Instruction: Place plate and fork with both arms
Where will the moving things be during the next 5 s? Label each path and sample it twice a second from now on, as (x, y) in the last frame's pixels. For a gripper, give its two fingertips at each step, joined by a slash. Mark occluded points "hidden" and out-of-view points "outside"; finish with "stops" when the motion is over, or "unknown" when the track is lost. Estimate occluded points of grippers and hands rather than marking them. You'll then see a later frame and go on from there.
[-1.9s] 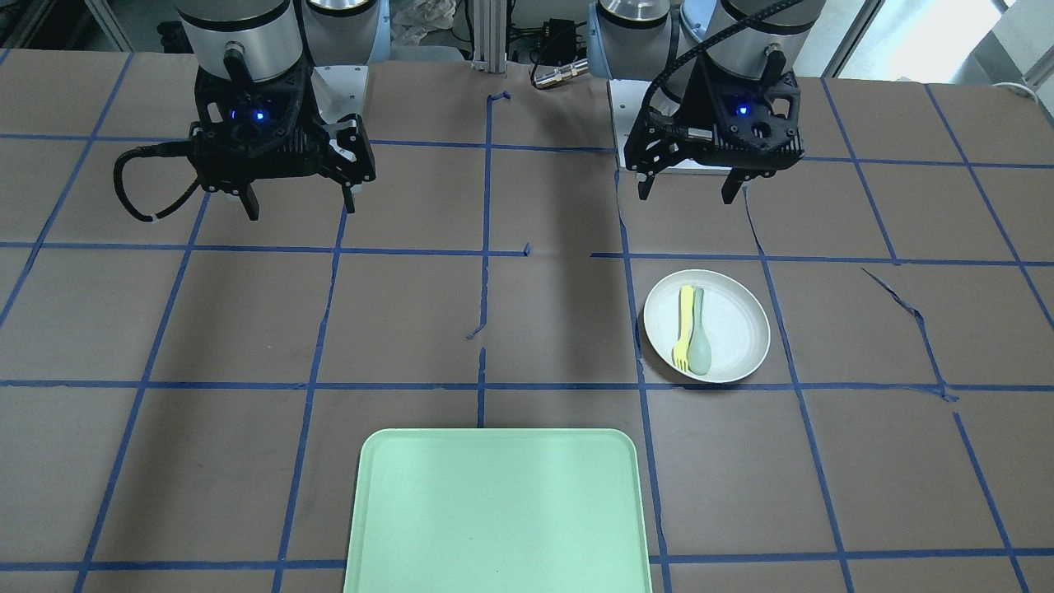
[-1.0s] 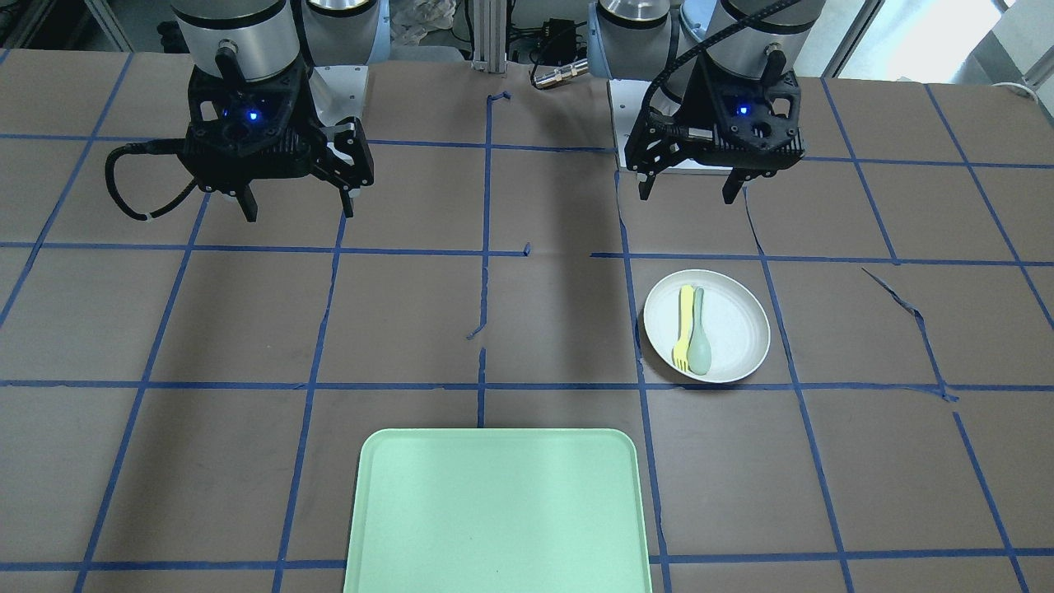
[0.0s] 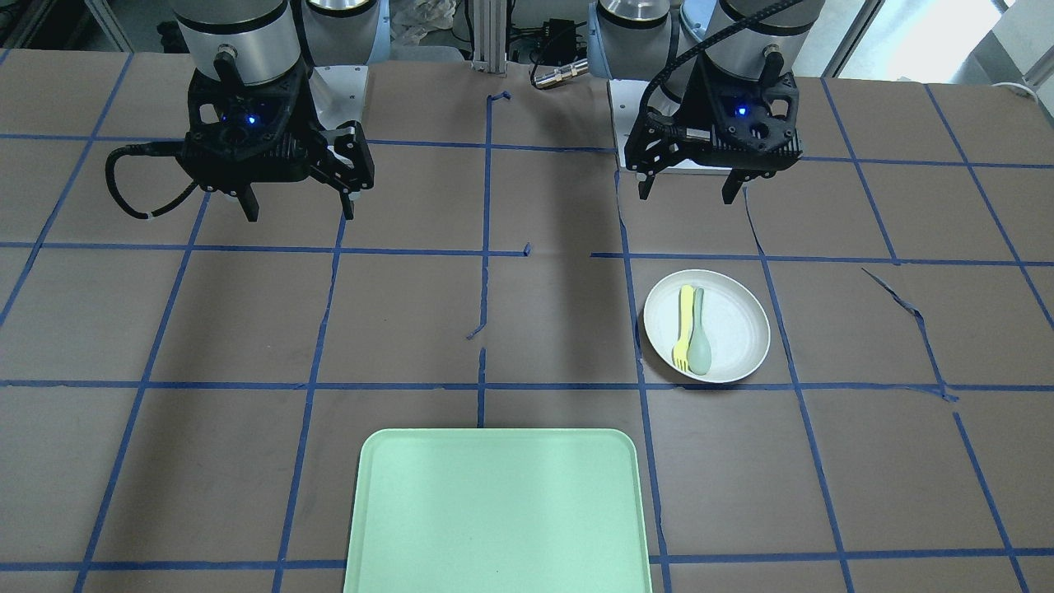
white round plate: (706, 326) (706, 326) (706, 326) (706, 323) (706, 317) (706, 311) (703, 329) (681, 374) (590, 469) (530, 532) (519, 547)
yellow plastic fork: (683, 326) (683, 326) (683, 326) (684, 322) (685, 314) (687, 307) (683, 325) (656, 371) (568, 472) (512, 540) (502, 560)
pale green spoon: (700, 331) (700, 331) (700, 331) (701, 327) (703, 318) (705, 310) (703, 325) (676, 369) (589, 467) (533, 532) (524, 548)
robot's left gripper: (721, 199)/(645, 195) (723, 202)/(648, 198) (773, 264)/(709, 264) (780, 286)/(732, 285) (767, 303)/(739, 303) (758, 312)/(754, 312) (765, 319)/(763, 319) (741, 362)/(739, 362) (649, 456)/(647, 457) (593, 510)/(591, 511) (579, 509)/(577, 511)

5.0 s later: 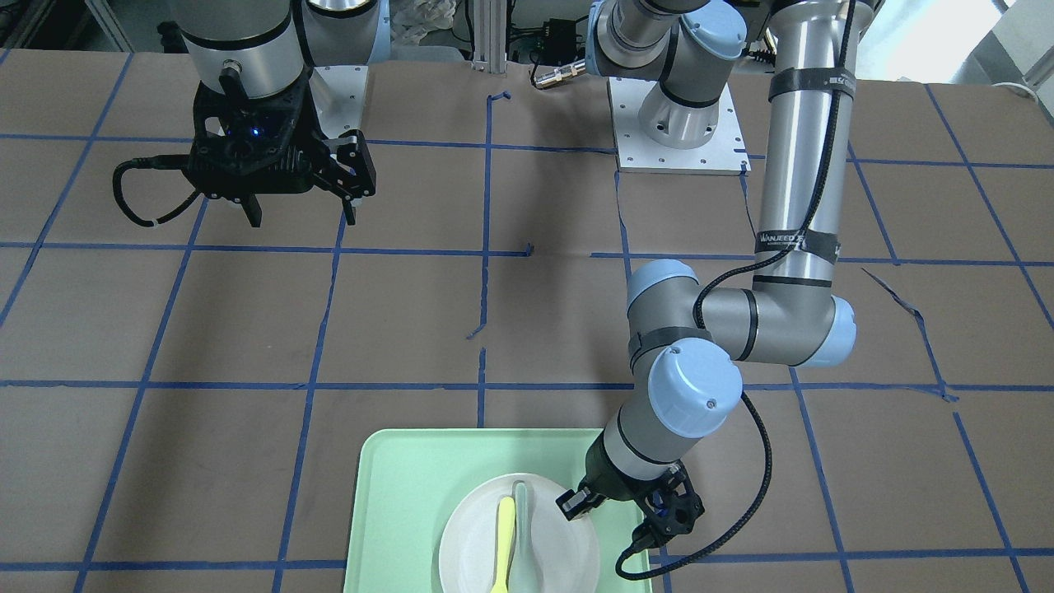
robot's left gripper: (579, 510)/(577, 511) (571, 500)/(567, 503) (676, 469)/(631, 498) (792, 378)/(728, 399) (747, 267)/(672, 274) (716, 228)/(642, 228) stops
robot's right gripper: (350, 221)/(263, 223) (350, 221)/(264, 223) (350, 222)/(263, 223) (350, 222)/(263, 224) (350, 225)/(264, 226) (368, 257)/(280, 262) (463, 410)/(378, 412) (521, 510)/(450, 497) (516, 524)/(463, 510) (513, 527)/(467, 515) (505, 526)/(473, 518)

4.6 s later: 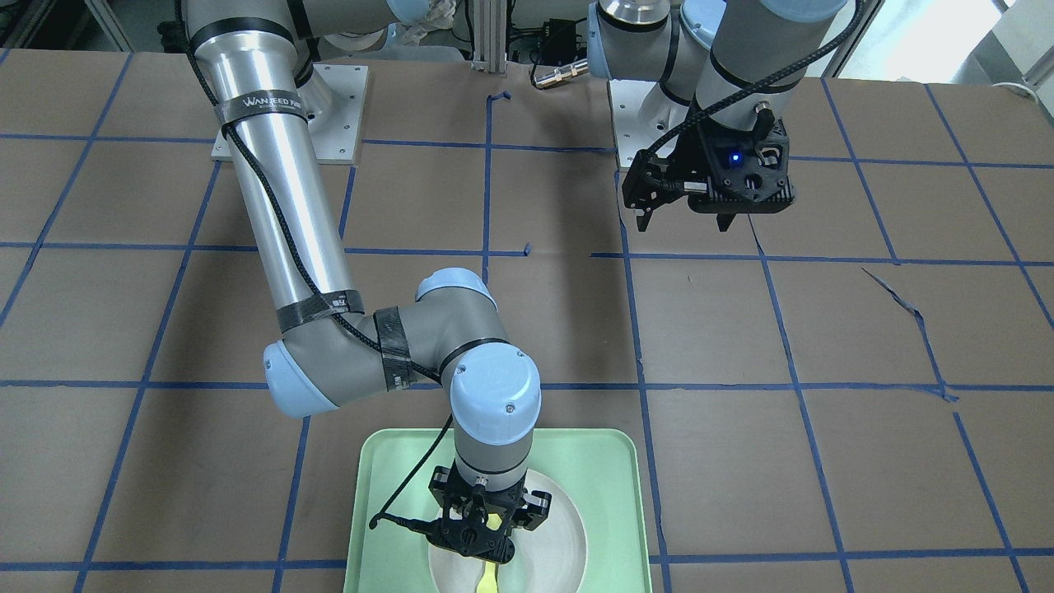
yellow plastic fork: (491, 552) (488, 552) (486, 552) (481, 552) (475, 551) (469, 550) (451, 552) (441, 552) (422, 552) (394, 551) (381, 545)
pale green spoon: (511, 540) (509, 540) (508, 540) (505, 540) (499, 538) (494, 537) (481, 536) stops
robot's right gripper: (511, 527)/(467, 515) (505, 526)/(473, 518) (504, 526)/(473, 519) (499, 525)/(478, 520) (492, 524)/(471, 518) (484, 523)/(469, 519) (472, 521)/(460, 518) (466, 517)/(458, 516) (444, 522)/(436, 521) (378, 517)/(370, 516) (401, 501)/(394, 501)

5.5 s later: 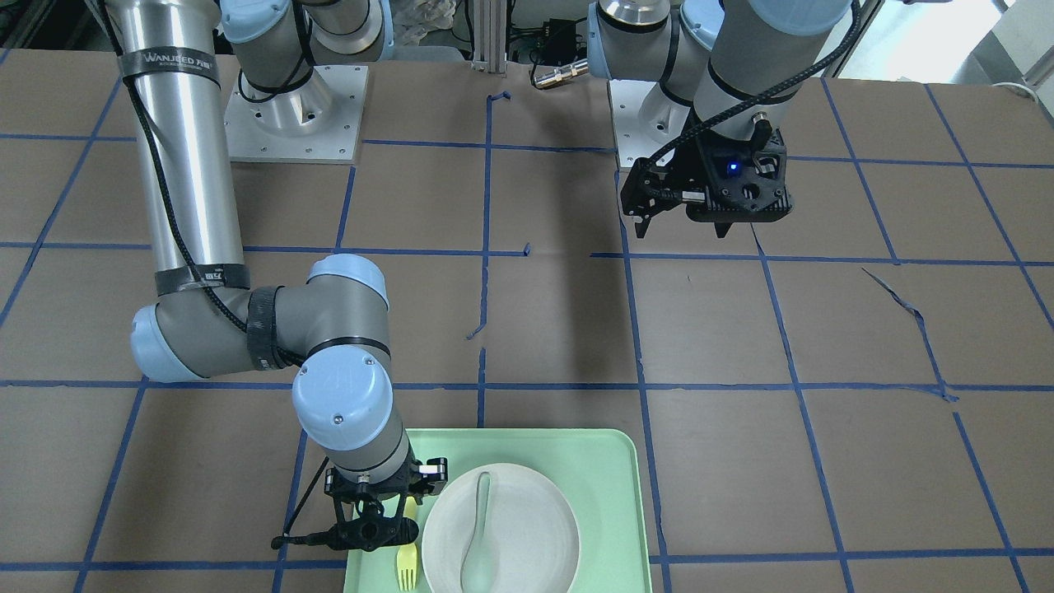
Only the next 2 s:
robot's left gripper: (714, 232)/(642, 233) (715, 231)/(642, 232) (715, 225)/(643, 227) (716, 212)/(643, 213) (716, 209)/(642, 210)
robot's right gripper: (416, 497)/(384, 500) (392, 437)/(313, 445) (316, 271)/(228, 272) (323, 224)/(237, 224) (329, 217)/(246, 217)

